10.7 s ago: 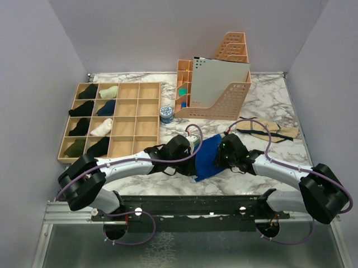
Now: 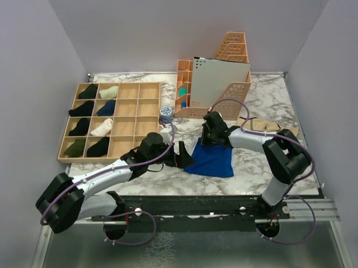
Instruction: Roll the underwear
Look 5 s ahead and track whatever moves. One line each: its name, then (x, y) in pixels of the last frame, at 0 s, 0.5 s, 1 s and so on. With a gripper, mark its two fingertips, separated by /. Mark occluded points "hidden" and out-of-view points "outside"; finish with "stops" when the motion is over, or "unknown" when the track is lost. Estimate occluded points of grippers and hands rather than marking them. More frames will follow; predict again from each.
blue underwear: (211, 160) (211, 160) (211, 160) (211, 162) (209, 165) (208, 167) stops
robot's left gripper: (183, 159)/(195, 162) (204, 161)/(216, 167) (207, 164)/(219, 169) (204, 172)/(214, 177) (202, 176)/(212, 181) (198, 160)/(211, 166) (186, 145)/(200, 149) (190, 143)/(202, 149) (190, 143)/(199, 149) (195, 144)/(199, 147) (196, 147)/(196, 147)
robot's right gripper: (201, 142)/(202, 143) (200, 143)/(201, 143) (199, 143)/(201, 143) (200, 143)/(202, 143) (199, 142)/(202, 143) (225, 144)/(233, 148) (229, 151)/(237, 155) (228, 154)/(233, 157) (228, 153)/(231, 155) (226, 153)/(230, 154) (227, 152)/(227, 152)

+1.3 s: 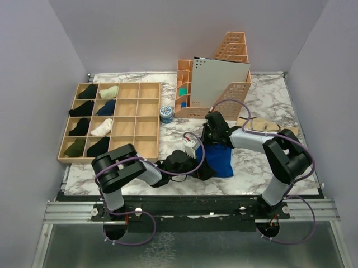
blue underwear: (211, 160) (210, 164) (208, 167) (207, 167) (206, 166) (206, 166) (206, 166) (206, 166) (205, 164) stops
robot's left gripper: (206, 168)/(217, 173) (204, 175)/(213, 180) (204, 168)/(215, 175) (186, 146)/(201, 150) (188, 145)/(201, 151) (189, 144)/(199, 150) (192, 143)/(199, 148) (196, 146)/(198, 147) (194, 145)/(194, 145) stops
robot's right gripper: (200, 143)/(201, 143) (199, 145)/(200, 145) (208, 133)/(214, 134) (230, 149)/(238, 154) (229, 154)/(235, 157) (228, 154)/(232, 155) (227, 153)/(230, 154) (227, 152)/(228, 153) (225, 148)/(226, 148) (222, 145)/(232, 147) (218, 147)/(226, 147)

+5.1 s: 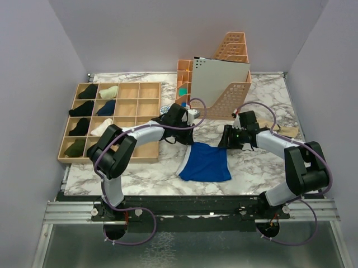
blue underwear: (205, 163) (203, 163) (203, 163) (202, 162) (201, 162) (200, 165) stops
robot's left gripper: (193, 143)/(193, 143) (191, 143)/(191, 143) (191, 142)/(191, 142) (188, 143)/(188, 143) (185, 144)/(185, 144) (183, 159)/(183, 159) (182, 166)/(182, 166) (183, 171)/(183, 171) (183, 175)/(183, 175) stops
robot's right gripper: (218, 147)/(226, 148) (222, 150)/(223, 150) (221, 146)/(221, 146) (220, 143)/(220, 143) (217, 146)/(217, 146) (214, 153)/(214, 153) (213, 157)/(213, 157) (211, 158)/(211, 158) (218, 140)/(225, 136) (203, 160)/(208, 161) (208, 164)/(216, 170)

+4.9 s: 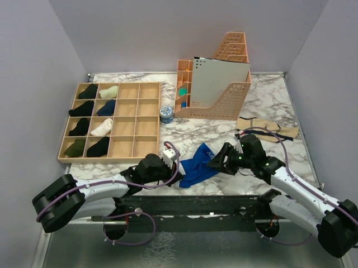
robot's left gripper: (183, 176)/(183, 176) (183, 176)/(183, 176) (183, 177)/(183, 177) (183, 177)/(183, 177) (183, 177)/(183, 177) (183, 178)/(183, 178) (183, 177)/(183, 177) (181, 171)/(181, 171) (175, 162)/(185, 168) (177, 163)/(185, 169) (182, 172)/(189, 177)
robot's right gripper: (208, 164)/(215, 169) (205, 162)/(213, 171) (203, 157)/(210, 168) (204, 159)/(209, 168) (206, 161)/(211, 171) (205, 161)/(209, 169) (205, 163)/(205, 163) (208, 150)/(208, 150) (206, 153)/(208, 154) (205, 150)/(209, 154) (207, 152)/(211, 156)

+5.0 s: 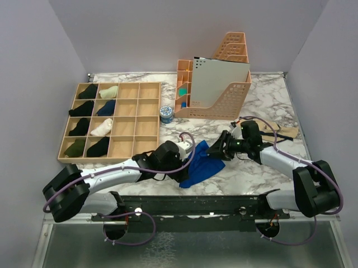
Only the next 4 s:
robot's left gripper: (182, 172)/(189, 177) (180, 174)/(185, 178) (181, 176)/(183, 177) (182, 173)/(183, 173) (183, 177)/(183, 178) (184, 183)/(185, 184) (180, 180)/(185, 183) (183, 179)/(189, 182) (185, 178)/(192, 180)
robot's right gripper: (207, 152)/(211, 156) (206, 153)/(210, 158) (203, 151)/(206, 157) (206, 154)/(206, 154) (215, 167)/(215, 167) (219, 164)/(219, 164) (221, 164)/(224, 166) (219, 162)/(225, 165) (217, 161)/(223, 164)

